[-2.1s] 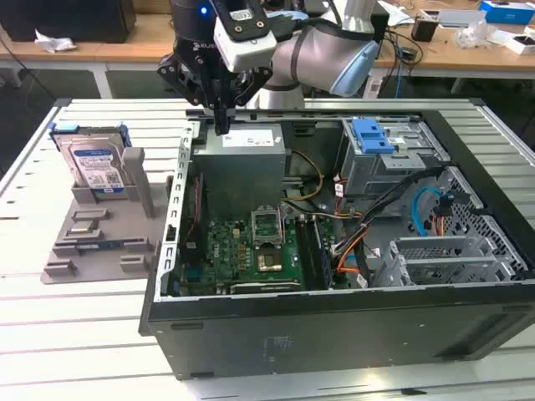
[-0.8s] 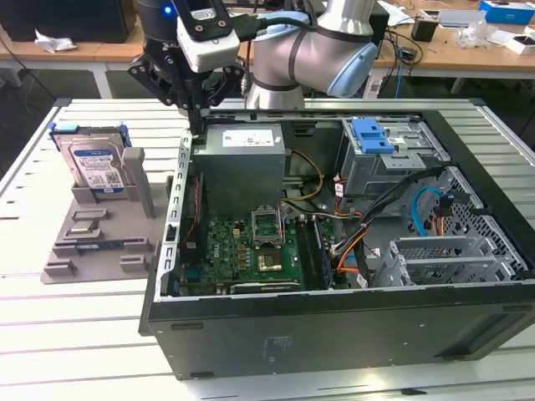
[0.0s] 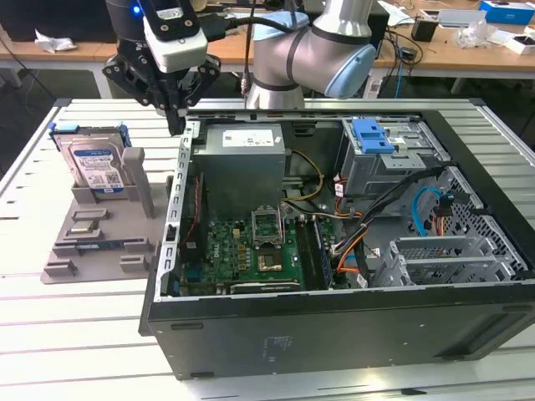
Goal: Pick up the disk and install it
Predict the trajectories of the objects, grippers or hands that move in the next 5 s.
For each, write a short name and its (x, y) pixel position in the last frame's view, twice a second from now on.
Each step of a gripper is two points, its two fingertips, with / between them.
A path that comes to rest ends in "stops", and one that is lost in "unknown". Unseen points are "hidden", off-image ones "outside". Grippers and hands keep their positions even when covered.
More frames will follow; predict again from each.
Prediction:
black robot gripper: (174, 134)/(181, 133) (163, 134)/(170, 133) (158, 134)/(164, 133) (151, 134)/(158, 133) (145, 135)/(151, 133) (137, 135)/(143, 133) (129, 135)/(136, 133) (121, 135)/(128, 134) (114, 135)/(120, 134) (107, 135)/(113, 134) (100, 135)/(106, 134)

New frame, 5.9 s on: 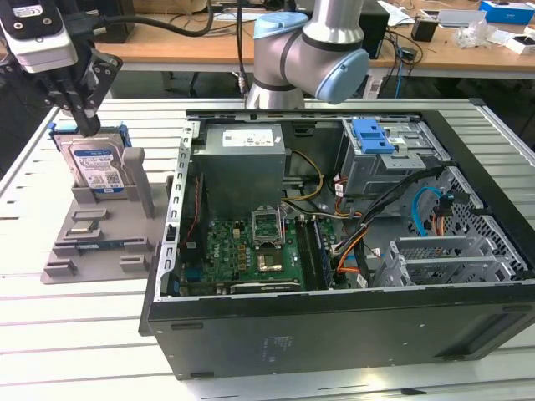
black robot gripper: (87, 135)/(94, 134) (80, 135)/(86, 134) (73, 135)/(79, 134) (65, 135)/(72, 134) (59, 135)/(66, 134) (51, 136)/(57, 134) (43, 136)/(49, 134) (38, 136)/(45, 134) (29, 136)/(36, 134) (23, 136)/(29, 133) (18, 134)/(25, 132)

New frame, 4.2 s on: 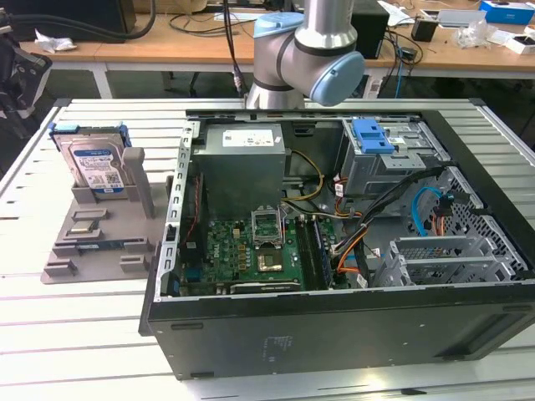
black robot gripper: (25, 136)/(32, 134) (21, 135)/(28, 133) (15, 134)/(22, 132) (11, 132)/(18, 130) (13, 129)/(19, 127) stops

